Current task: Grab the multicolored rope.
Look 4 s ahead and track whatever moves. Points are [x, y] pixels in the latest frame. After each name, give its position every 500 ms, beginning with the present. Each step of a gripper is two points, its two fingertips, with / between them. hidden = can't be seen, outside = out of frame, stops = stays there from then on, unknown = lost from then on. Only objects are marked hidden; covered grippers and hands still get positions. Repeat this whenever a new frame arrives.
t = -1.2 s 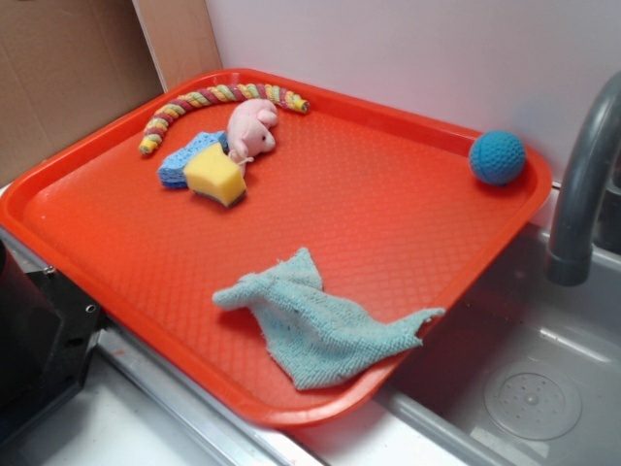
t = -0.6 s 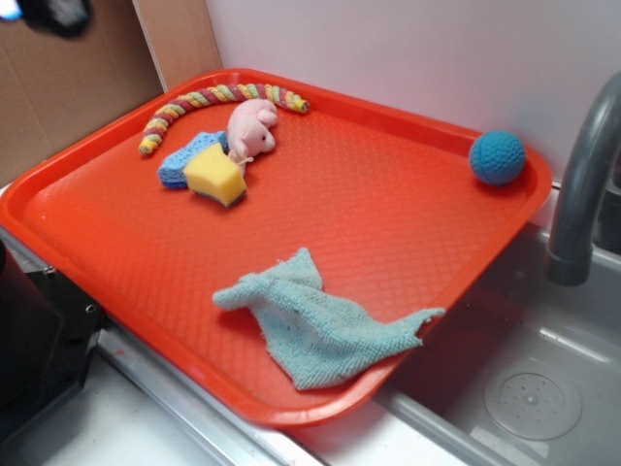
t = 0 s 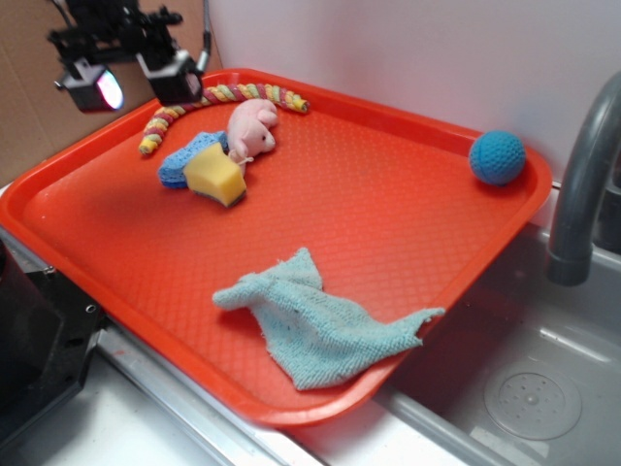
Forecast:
multicolored rope: [213, 97] [213, 97] [213, 97] [213, 97] [213, 97] [213, 97] [214, 96] [179, 69] [159, 42]
blue sponge: [191, 159] [191, 159] [191, 159] [191, 159] [191, 159] [191, 159] [186, 138] [182, 146] [174, 156]
pink plush bunny: [251, 129] [251, 129] [251, 129] [251, 129] [251, 129] [251, 129] [255, 124] [252, 131] [247, 145]
robot's right gripper: [112, 106]/[177, 100] [133, 121]/[192, 113] [132, 125]/[193, 116] [137, 123]/[198, 119] [117, 102]/[178, 92] [116, 125]/[176, 116] [139, 140]/[178, 136] [112, 101]/[138, 97] [109, 5]/[139, 6]

